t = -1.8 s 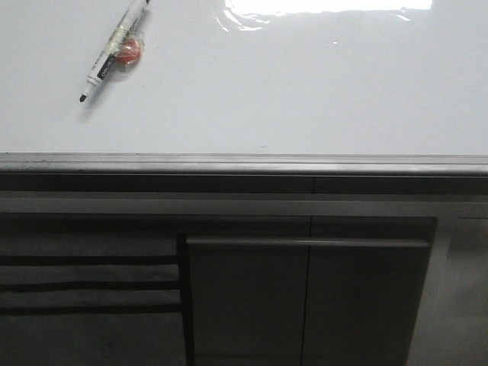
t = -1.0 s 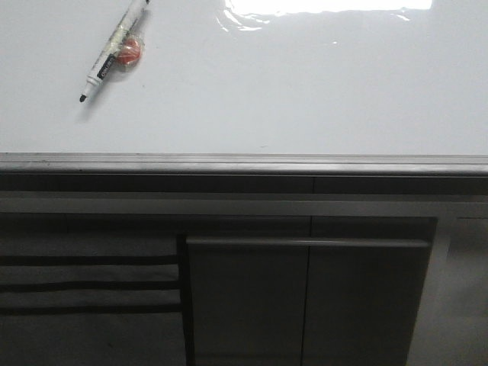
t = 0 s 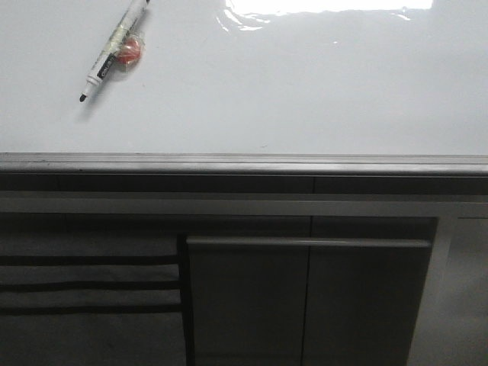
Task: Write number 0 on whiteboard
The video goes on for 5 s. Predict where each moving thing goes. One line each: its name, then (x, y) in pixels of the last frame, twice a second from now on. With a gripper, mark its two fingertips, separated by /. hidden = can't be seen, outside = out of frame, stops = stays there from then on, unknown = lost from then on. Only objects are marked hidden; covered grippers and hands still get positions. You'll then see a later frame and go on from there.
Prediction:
whiteboard marker with taped red magnet: (115, 47) (115, 47) (115, 47) (115, 47) (117, 47) (117, 73) (126, 114) (176, 135) (178, 134) (188, 99) (288, 10)
robot's left gripper: outside outside outside/(30, 41) (77, 49)/(113, 68) (98, 63)/(116, 73) (62, 78)/(68, 82) (90, 138)/(90, 146) (123, 157)/(122, 166) (131, 153)/(130, 162) (133, 152)/(131, 162) outside
robot's right gripper: outside outside outside outside outside outside outside (293, 85)/(285, 63) (230, 108)/(231, 86) (232, 101)/(231, 93) outside

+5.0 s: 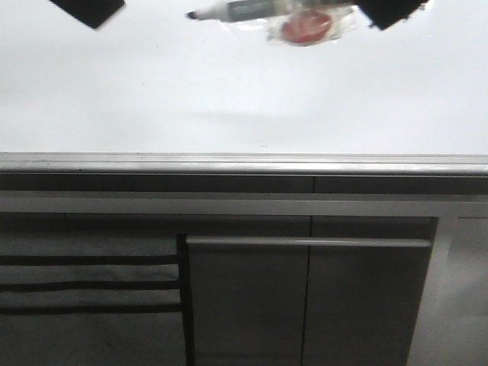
whiteboard marker with taped red magnet: (297, 6) (387, 15) (364, 39) (359, 88) (335, 49) (335, 65) (315, 54) (303, 45) (226, 29) (125, 20) (111, 38)
robot's left gripper: outside outside outside outside outside (27, 25)/(39, 49) (216, 65)/(233, 99) (232, 74)/(241, 91) (198, 49)/(205, 53) (97, 70)/(106, 71) (80, 87)/(110, 89)
robot's right gripper: outside outside (383, 18)/(392, 21) (371, 81)/(380, 83) (347, 20)/(356, 22) (398, 35)/(392, 31) (362, 16)/(355, 8) (359, 13)/(353, 5) outside outside outside

